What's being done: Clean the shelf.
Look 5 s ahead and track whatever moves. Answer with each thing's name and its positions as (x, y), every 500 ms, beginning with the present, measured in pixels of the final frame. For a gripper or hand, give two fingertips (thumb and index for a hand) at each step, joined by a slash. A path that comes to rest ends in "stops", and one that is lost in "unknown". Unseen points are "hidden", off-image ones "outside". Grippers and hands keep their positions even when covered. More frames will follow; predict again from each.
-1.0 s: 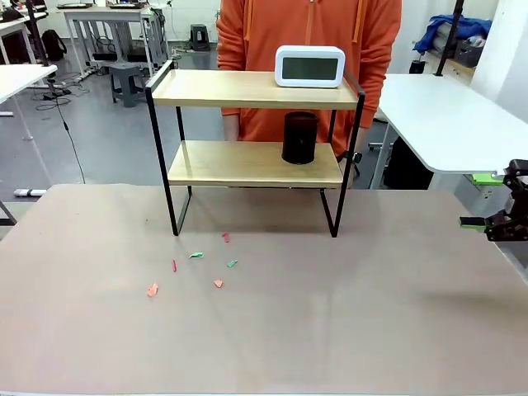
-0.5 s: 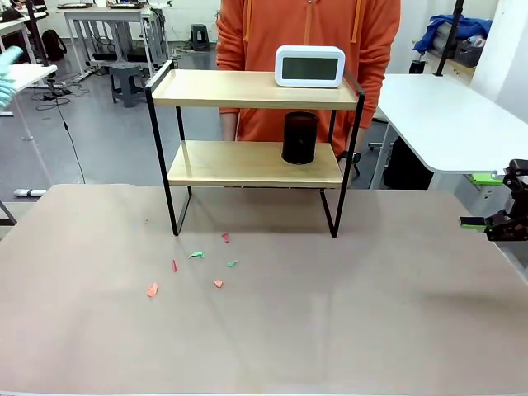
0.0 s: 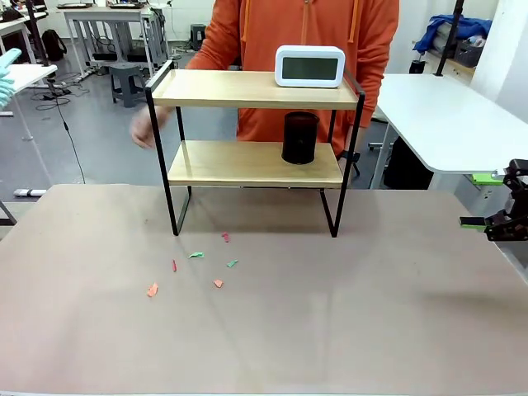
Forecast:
teal microfiber duster: (2, 85) (3, 90) (5, 96) (17, 104) (17, 104) (25, 105) (36, 105) (92, 82) (215, 21) (242, 37) (246, 38)
hand on the left: (145, 144)/(140, 147) (72, 98)/(76, 103) (7, 58)/(16, 64) (44, 64)/(56, 80) (50, 62)/(62, 75) (59, 60)/(71, 71) (69, 58)/(82, 69) (117, 63)/(129, 73) (221, 77)/(229, 85) (247, 103)/(260, 113) (249, 106)/(262, 116)
hand on the right: (339, 176)/(344, 187) (338, 174)/(342, 185) (337, 172)/(341, 183) (337, 171)/(341, 182) (337, 171)/(341, 183) (337, 172)/(341, 183) (337, 173)/(341, 184) (335, 170)/(339, 180) (330, 161)/(333, 172) (322, 151)/(325, 161) (318, 151)/(321, 161)
robot's left gripper: outside outside outside outside outside outside outside (19, 145)/(37, 188) (102, 178)/(112, 212) (114, 185)/(121, 218) (112, 182)/(120, 215)
robot's right gripper: (459, 221)/(470, 180) (459, 221)/(470, 180) (459, 221)/(470, 180) (459, 221)/(470, 180) (459, 221)/(470, 180) (459, 221)/(470, 180) (459, 221)/(470, 180) (454, 214)/(465, 173) (349, 229)/(349, 192) stops

